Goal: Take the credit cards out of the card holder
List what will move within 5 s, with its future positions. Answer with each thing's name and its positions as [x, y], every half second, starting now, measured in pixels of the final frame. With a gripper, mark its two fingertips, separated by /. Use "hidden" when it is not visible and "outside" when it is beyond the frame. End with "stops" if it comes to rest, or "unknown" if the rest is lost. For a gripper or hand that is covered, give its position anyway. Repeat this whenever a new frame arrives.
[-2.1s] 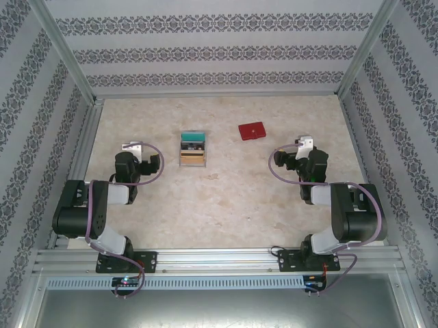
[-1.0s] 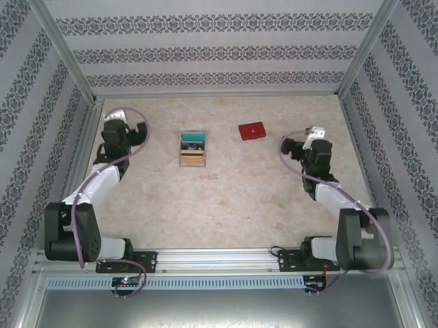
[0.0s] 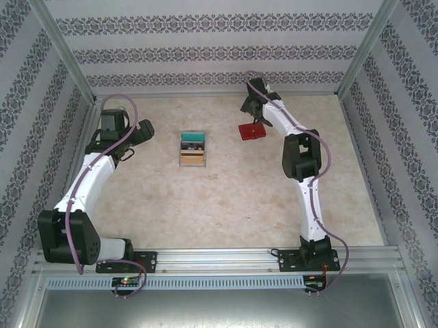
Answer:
red card holder: [252, 131] [252, 134] [245, 163] [241, 191] [240, 191] [239, 191] [239, 191] [231, 188] [213, 186] [206, 188] [200, 188]
robot's left gripper: [126, 137]/[148, 128] [127, 135]/[149, 125] [127, 137]/[149, 128] [142, 148]/[165, 141] [151, 158]/[174, 152] [156, 159]/[178, 154] [159, 159]/[181, 155] [178, 166]/[185, 163] [200, 177]/[200, 177] [207, 189]/[207, 188] [191, 182]/[202, 177]
robot's right gripper: [251, 109]/[269, 119] [248, 126]/[267, 133] [239, 154]/[258, 155] [232, 182]/[252, 178] [237, 183]/[251, 183] [239, 190]/[249, 190] [243, 189]/[244, 189] [236, 187]/[236, 187] [218, 183]/[218, 183] [212, 184]/[213, 184] [214, 181]/[214, 181]

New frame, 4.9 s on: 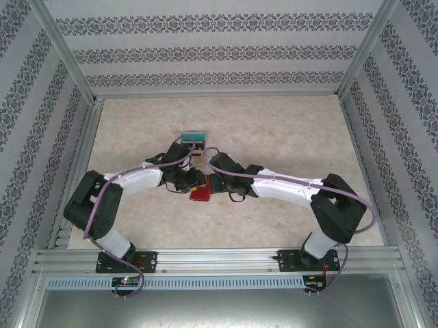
robot's left gripper: [199, 187]/[205, 184] [163, 170]/[184, 160] [160, 170]/[181, 161] [170, 179]/[185, 172] [182, 180]/[190, 176] [187, 182]/[195, 179] [193, 188]/[200, 185] [192, 188]/[200, 185] [206, 185]/[213, 181] [194, 184]/[202, 181] [190, 188]/[199, 185]
robot's right gripper: [215, 182]/[216, 182] [201, 172]/[202, 172] [205, 175]/[205, 175] [234, 184]/[235, 184] [223, 177]/[238, 177] [217, 178]/[223, 178] [222, 182]/[224, 182] stops

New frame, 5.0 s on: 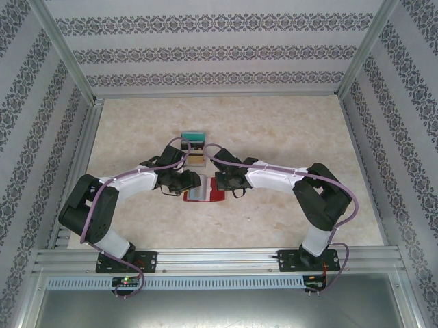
robot's left gripper: [190, 188]/[199, 185] [189, 189]/[197, 186] [198, 187]/[208, 183] [208, 187]/[216, 183] [217, 185]/[224, 183] [209, 181]/[216, 177] [192, 185]/[199, 181] [188, 184]/[193, 182] [192, 189]/[194, 188] stops
robot's right gripper: [223, 184]/[224, 184] [223, 185]/[224, 184] [223, 185]/[224, 185] [226, 184]/[230, 185] [231, 182]/[236, 183] [223, 187]/[226, 188] [218, 184]/[226, 185] [207, 173]/[212, 173] [208, 185]/[212, 185] [206, 186]/[209, 187] [210, 189]/[213, 189]

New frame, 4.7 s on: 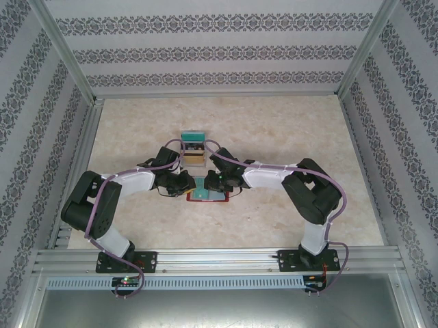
teal credit card: [200, 188] [200, 188] [201, 188] [201, 187] [211, 187] [211, 187] [211, 187] [218, 186] [225, 177] [215, 144] [194, 137]
robot's left gripper: [193, 189]/[195, 188] [193, 189]/[195, 188] [193, 189]/[195, 188] [194, 188]/[194, 188] [193, 188]/[193, 188] [193, 186]/[195, 185] [204, 191]/[205, 191] [204, 191]/[204, 191] [203, 188]/[205, 187] [165, 163]/[185, 152] [141, 170]/[162, 157]
robot's right gripper: [207, 186]/[210, 187] [208, 188]/[211, 189] [206, 188]/[209, 189] [209, 187]/[209, 187] [218, 188]/[218, 188] [218, 188]/[219, 189] [216, 188]/[219, 189] [215, 185]/[216, 186] [228, 183]/[229, 183] [218, 140]/[218, 140] [198, 133]/[198, 133]

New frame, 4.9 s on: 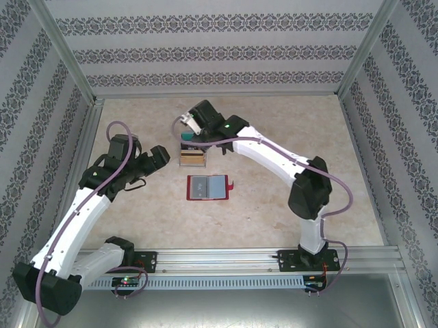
robot's left gripper: [144, 168]/[165, 156] [132, 175]/[155, 162] [128, 176]/[151, 162] [128, 176]/[150, 163] [128, 178]/[151, 164] [130, 179]/[152, 166] [146, 179]/[166, 167] [166, 180]/[179, 173] [184, 186]/[193, 182] [189, 188]/[198, 185] [191, 189]/[199, 186]
robot's right gripper: [201, 135]/[202, 135] [194, 136]/[194, 135] [192, 138]/[192, 138] [193, 141]/[194, 138] [194, 139]/[196, 131] [199, 134]/[202, 125] [198, 131]/[206, 123] [218, 169]/[226, 165] [227, 185]/[235, 184] [227, 188]/[232, 187] [226, 189]/[231, 188]

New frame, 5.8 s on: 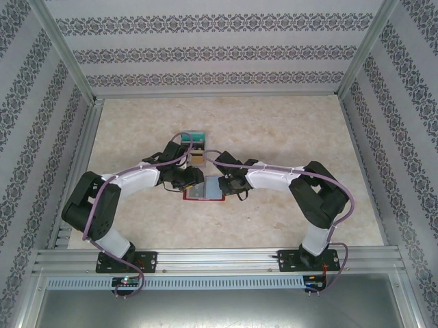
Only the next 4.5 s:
robot's left gripper: [195, 184]/[203, 181] [189, 187]/[197, 184] [193, 188]/[202, 184] [193, 187]/[208, 182] [193, 187]/[212, 180] [190, 182]/[203, 177] [191, 182]/[193, 182] [188, 187]/[190, 186] stops
robot's right gripper: [226, 189]/[231, 188] [226, 189]/[231, 188] [226, 189]/[231, 188] [226, 189]/[231, 188] [225, 189]/[231, 188] [224, 179]/[233, 179] [206, 180]/[210, 180] [204, 186]/[207, 187] [203, 187]/[205, 187] [211, 186]/[211, 186]

